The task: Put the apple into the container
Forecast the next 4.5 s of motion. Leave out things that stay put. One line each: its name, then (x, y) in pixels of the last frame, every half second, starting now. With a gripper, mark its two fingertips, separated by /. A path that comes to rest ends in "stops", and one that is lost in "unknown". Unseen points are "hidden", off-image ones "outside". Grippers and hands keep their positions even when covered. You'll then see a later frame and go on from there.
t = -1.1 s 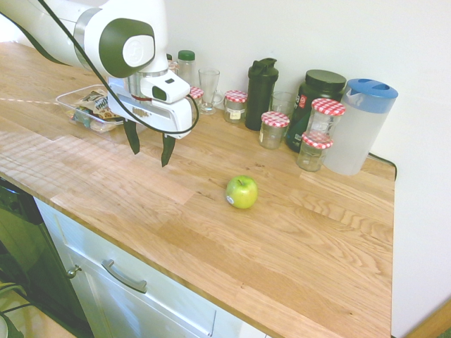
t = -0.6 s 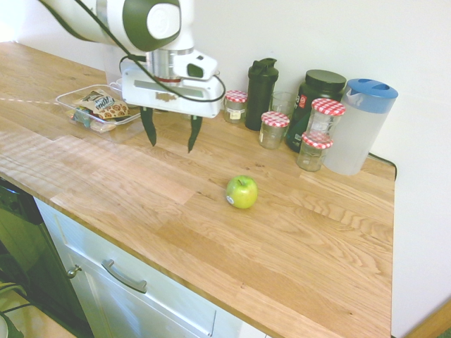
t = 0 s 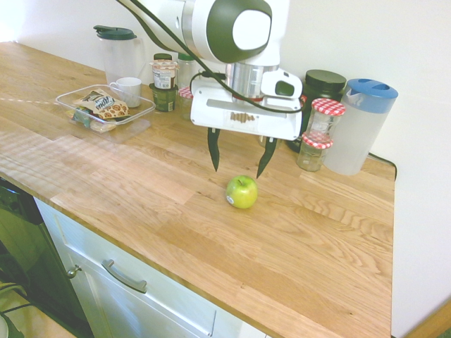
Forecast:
green apple: (242, 192) (241, 192) (241, 192) (235, 164) (152, 92) (123, 88) (126, 102) (126, 112) (126, 120) (126, 120)
robot gripper: (216, 172)/(256, 178) (221, 182)/(256, 189) (225, 193)/(255, 200) (220, 168)/(250, 174) (138, 95)/(168, 98) (110, 91)/(137, 95) (115, 104)/(140, 108) (114, 109)/(139, 114) (112, 108)/(138, 113) (113, 96)/(140, 101)

